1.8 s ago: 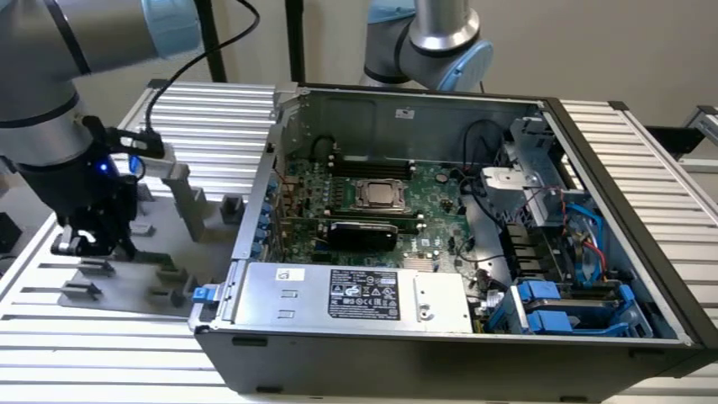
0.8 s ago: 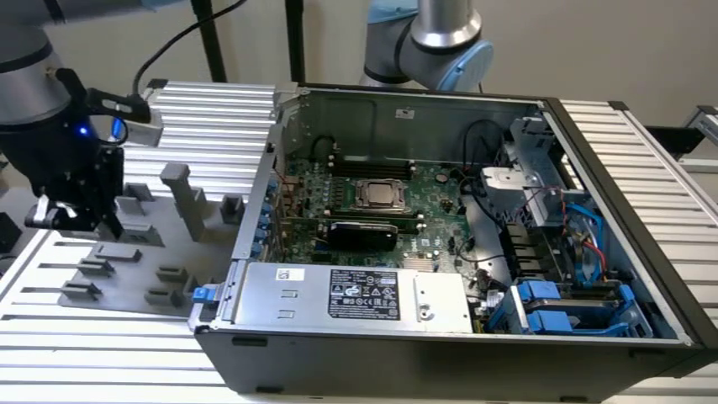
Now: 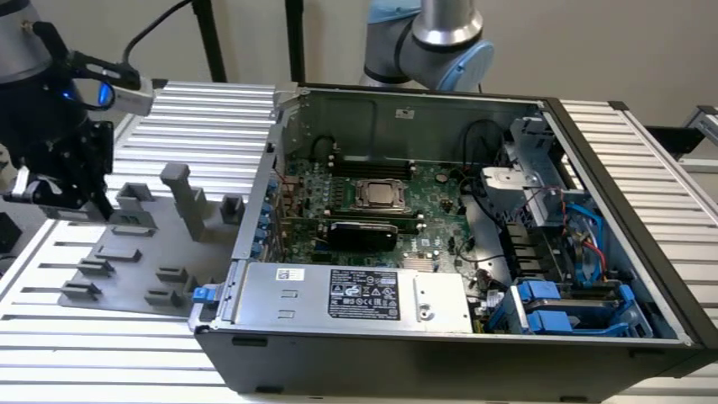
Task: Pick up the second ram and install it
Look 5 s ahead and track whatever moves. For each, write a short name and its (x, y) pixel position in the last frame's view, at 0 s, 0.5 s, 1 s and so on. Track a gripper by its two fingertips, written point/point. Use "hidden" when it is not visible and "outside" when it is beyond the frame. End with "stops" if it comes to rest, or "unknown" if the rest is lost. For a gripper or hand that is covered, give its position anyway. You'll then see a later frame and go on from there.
green RAM stick: (99, 215) (99, 200) (100, 184) (100, 168) (101, 152) (118, 145) (140, 139) (161, 133) (183, 127) (208, 127) (232, 126)
gripper: (104, 217)/(104, 217) (98, 203)/(98, 203) (97, 188)/(97, 188) (99, 170)/(99, 170) (108, 154)/(108, 154) (126, 142)/(126, 142) (146, 135)/(146, 135) (169, 131)/(169, 131) (192, 128)/(192, 128) (217, 128)/(217, 128) (241, 128)/(241, 128)

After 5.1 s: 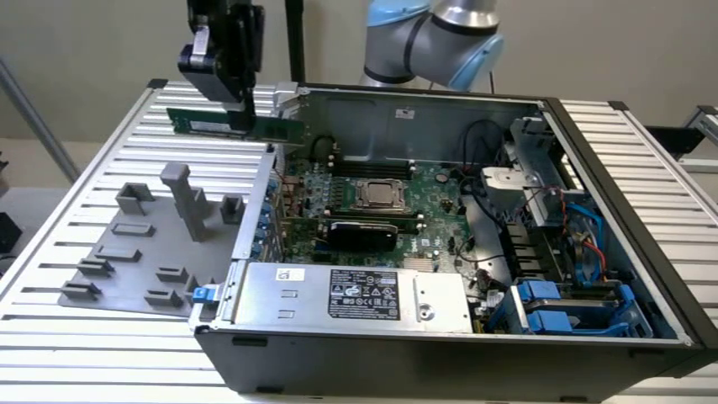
green RAM stick: (237, 126) (261, 126) (284, 125) (307, 125) (330, 124) (345, 123) (356, 123) (367, 123) (378, 122) stops
gripper: (246, 128)/(246, 128) (269, 128)/(269, 128) (293, 127)/(293, 127) (317, 126)/(317, 126) (338, 126)/(338, 126) (354, 126)/(354, 126) (367, 125)/(367, 125) (377, 124)/(377, 124) (386, 124)/(386, 124) stops

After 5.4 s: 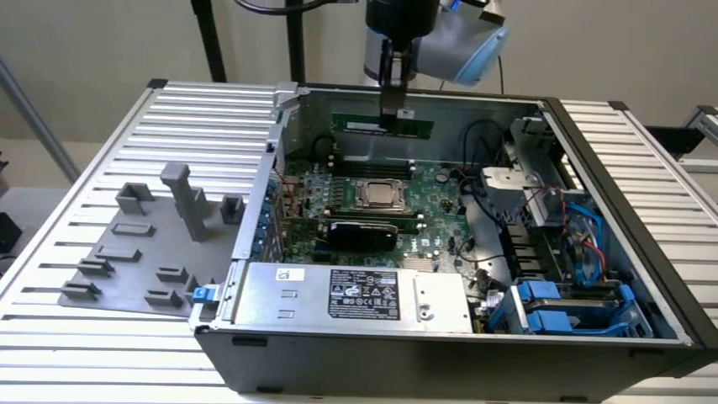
green RAM stick: (383, 126) (383, 128) (383, 129) (383, 130) (383, 131) (382, 135) (381, 140) (380, 145) (379, 150) (378, 155) (378, 160)
gripper: (388, 127)/(388, 127) (388, 132)/(388, 132) (388, 132)/(388, 132) (388, 132)/(388, 132) (388, 132)/(388, 132) (387, 135)/(387, 135) (387, 141)/(387, 141) (386, 146)/(386, 146) (385, 151)/(385, 151) (384, 156)/(384, 156) (383, 161)/(383, 161)

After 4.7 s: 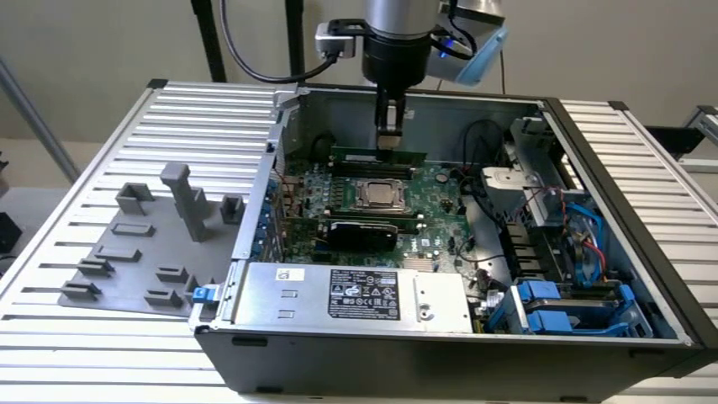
green RAM stick: (378, 157) (377, 162) (377, 167) (376, 173) (376, 180) (376, 186) (376, 191) (376, 195) (375, 198) (375, 201) (375, 204)
gripper: (384, 158)/(384, 158) (383, 163)/(383, 163) (382, 168)/(382, 168) (382, 173)/(382, 173) (381, 180)/(381, 180) (381, 188)/(381, 188) (381, 192)/(381, 192) (380, 197)/(380, 197) (380, 201)/(380, 201) stops

